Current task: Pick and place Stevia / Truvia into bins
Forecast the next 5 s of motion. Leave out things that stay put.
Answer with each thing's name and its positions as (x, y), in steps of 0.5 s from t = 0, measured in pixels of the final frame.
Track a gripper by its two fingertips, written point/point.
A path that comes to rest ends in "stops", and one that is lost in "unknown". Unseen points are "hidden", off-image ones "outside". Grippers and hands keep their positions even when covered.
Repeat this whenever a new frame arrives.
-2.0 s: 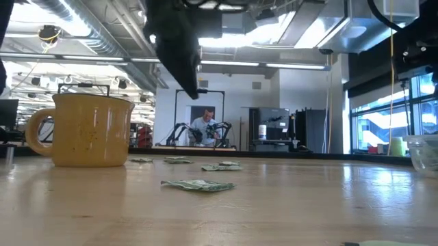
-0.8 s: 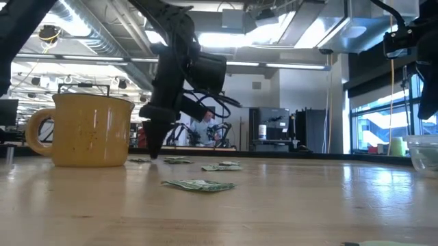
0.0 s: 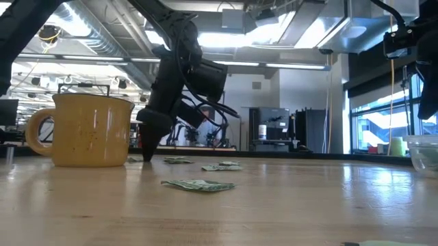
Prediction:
green sweetener packet: (139, 160) (136, 160) (136, 160) (136, 160) (137, 158) (158, 149) (243, 119) (308, 25) (333, 4) (333, 9) (353, 32)
robot's left gripper: (145, 163)/(144, 165) (150, 149)/(149, 151) (139, 147)/(140, 149) (133, 159)/(134, 161) (134, 161)/(134, 162) (155, 148)/(155, 148) (241, 121)/(241, 120) (299, 18)/(298, 17) outside outside (278, 68)/(266, 60)
robot's right gripper: (426, 119)/(427, 120) (428, 120)/(428, 120) (428, 120)/(428, 120) (428, 120)/(428, 120) (428, 120)/(428, 120) (427, 120)/(428, 120) (389, 94)/(381, 96) outside/(335, 3) outside/(331, 4) outside (363, 31)/(362, 32)

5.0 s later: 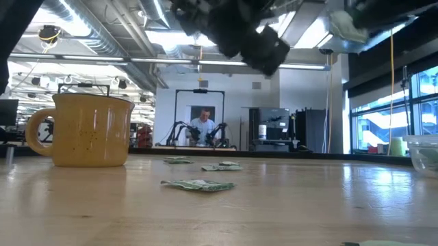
green sweetener packet: (348, 27) (425, 98) (436, 130) (435, 139) (433, 145) (431, 150) stops
green sweetener packet: (198, 185) (198, 185) (198, 185) (200, 185) (203, 185) (217, 172) (276, 111) (319, 66) (326, 51) (330, 49) (398, 90)
robot's left gripper: (282, 61)/(270, 52) (213, 114)/(202, 109) (203, 127)/(189, 125) (203, 163)/(190, 164) (194, 193)/(183, 195) (186, 197)/(185, 197) (251, 114)/(251, 114) (303, 67)/(303, 67) (306, 54)/(306, 54) (307, 50)/(309, 52) (305, 54)/(303, 47)
robot's right gripper: (359, 25)/(358, 26) outside outside outside outside (422, 95)/(420, 101) (365, 25)/(362, 39) (333, 39)/(333, 50) (331, 40)/(331, 51) (333, 46)/(333, 48) (411, 84)/(411, 84)

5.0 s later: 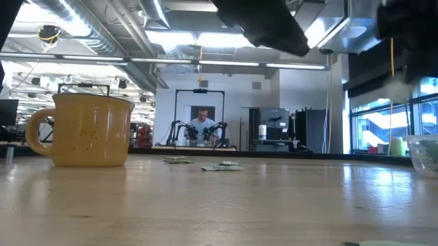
green sweetener packet: (398, 90) (437, 104) (435, 119) (433, 133) (431, 147) stops
green sweetener packet: (389, 244) (389, 244) (389, 244) (389, 244) (389, 244) hidden hidden (385, 234) (333, 89) (327, 60) (328, 52)
robot's left gripper: (305, 54)/(303, 47) (307, 44)/(300, 30) (306, 58)/(297, 42) (325, 70)/(313, 54) (400, 103)/(385, 88) (420, 240)/outside outside (367, 232)/(366, 233) (318, 84)/(318, 84) (308, 54)/(308, 55) (314, 41)/(314, 42)
robot's right gripper: (411, 84)/(411, 84) outside outside outside outside outside outside outside (385, 65)/(382, 74) (336, 26)/(333, 34) (328, 31)/(328, 41)

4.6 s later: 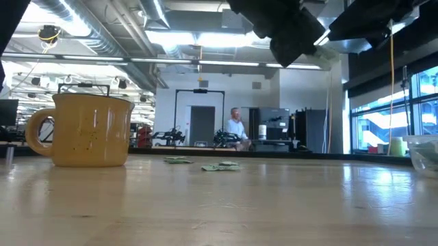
green sweetener packet: (326, 54) (328, 52) (330, 49) (333, 47) (401, 87) (433, 123) (433, 136) (431, 135) stops
green sweetener packet: (222, 168) (222, 168) (222, 168) (222, 168) (222, 168) (222, 168) (234, 160) (253, 145) (273, 131) (303, 91) (320, 68)
robot's left gripper: (311, 49)/(311, 49) (314, 41)/(314, 42) (314, 31)/(315, 31) (307, 32)/(311, 36) (274, 99)/(275, 100) (226, 153)/(224, 153) (213, 168)/(212, 170) (209, 171)/(208, 171) (269, 134)/(269, 134) (325, 71)/(325, 71) (319, 72)/(319, 72)
robot's right gripper: (332, 29)/(330, 37) (330, 31)/(330, 41) (333, 31)/(333, 41) (340, 47)/(340, 47) (431, 93)/(431, 93) outside outside (430, 103)/(430, 111) (368, 40)/(365, 55) (342, 44)/(342, 58) (327, 47)/(329, 60)

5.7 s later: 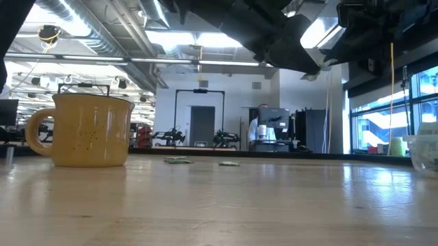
green sweetener packet: (318, 68) (329, 80) (420, 112) (422, 125) (424, 139) stops
green sweetener packet: (229, 163) (229, 163) (229, 163) (229, 163) (229, 163) (230, 163) (232, 161) (233, 159) (274, 121) (317, 79) (325, 65)
robot's left gripper: (316, 70)/(316, 70) (285, 94)/(289, 98) (245, 136)/(246, 137) (235, 143)/(236, 144) (221, 160)/(221, 162) (228, 158)/(229, 160) (226, 165)/(227, 166) (228, 164)/(228, 165) (256, 138)/(256, 138) (316, 76)/(316, 76) (321, 64)/(321, 64)
robot's right gripper: (326, 61)/(326, 62) (338, 69)/(338, 69) (427, 100)/(427, 100) outside outside outside outside (424, 112)/(427, 117) (388, 93)/(390, 100) (345, 54)/(348, 66) (332, 37)/(333, 51)

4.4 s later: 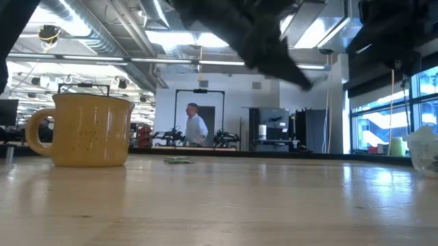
green sweetener packet: (315, 82) (323, 68) (331, 53) (334, 57) (384, 81) (427, 116) (433, 131) (431, 133) stops
green sweetener packet: (179, 161) (179, 161) (179, 161) (179, 161) (179, 161) (179, 161) (179, 161) (179, 161) (179, 161) (179, 160) (202, 148)
robot's left gripper: (308, 88)/(308, 88) (320, 65)/(320, 65) (325, 57)/(325, 57) (321, 62)/(322, 63) (222, 124)/(220, 128) (200, 145)/(198, 147) (189, 147)/(187, 148) (180, 146)/(178, 148) (176, 159)/(175, 161) (176, 161)/(175, 162) (179, 154)/(179, 154)
robot's right gripper: (350, 51)/(352, 65) (332, 33)/(333, 48) (329, 44)/(330, 56) (331, 49)/(331, 50) (377, 72)/(377, 73) outside outside (432, 127)/(435, 133) (410, 92)/(411, 100) (410, 90)/(411, 99) (407, 84)/(408, 95)

